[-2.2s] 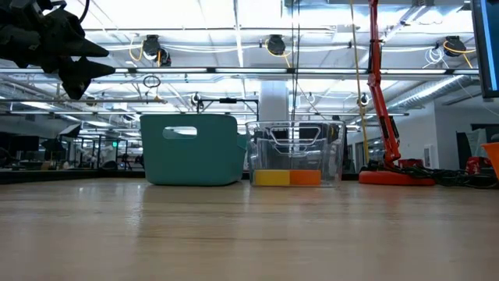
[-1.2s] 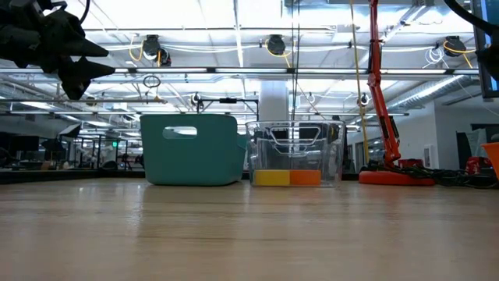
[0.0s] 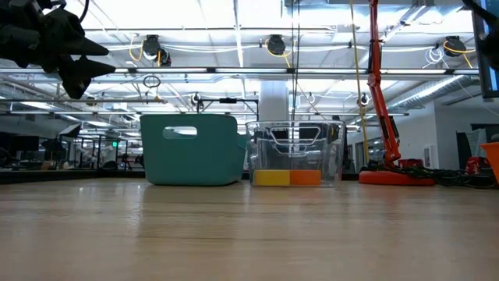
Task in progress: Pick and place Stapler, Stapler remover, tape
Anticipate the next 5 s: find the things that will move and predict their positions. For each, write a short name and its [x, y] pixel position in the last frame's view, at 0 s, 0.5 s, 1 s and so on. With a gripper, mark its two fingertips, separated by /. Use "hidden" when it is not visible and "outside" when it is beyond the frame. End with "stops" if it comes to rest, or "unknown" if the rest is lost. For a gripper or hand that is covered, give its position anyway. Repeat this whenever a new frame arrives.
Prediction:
robot's left gripper: [113, 69]/[107, 53] [112, 68]/[106, 52] [116, 55]/[110, 37] [118, 39]/[111, 20] [118, 40]/[111, 22] [118, 41]/[111, 22] [118, 41]/[110, 23] [118, 42]/[111, 22] [112, 32]/[100, 12] [116, 31]/[107, 14] [118, 35]/[109, 20]
robot's right gripper: outside outside outside outside outside outside outside outside outside/[371, 14] [371, 31]/[368, 50] [390, 21]/[385, 38]

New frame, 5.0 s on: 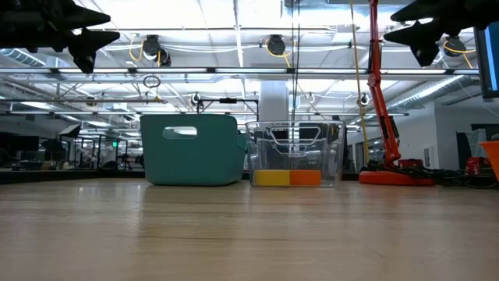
robot's left gripper: [118, 35]/[109, 20] [126, 40]/[117, 24] [130, 61]/[123, 46] [129, 72]/[123, 60] [127, 82]/[121, 72] stops
robot's right gripper: [390, 21]/[385, 38] [388, 48]/[383, 65] [398, 54]/[393, 71] [387, 76]/[382, 92] [389, 76]/[384, 91] [389, 81]/[383, 93] stops

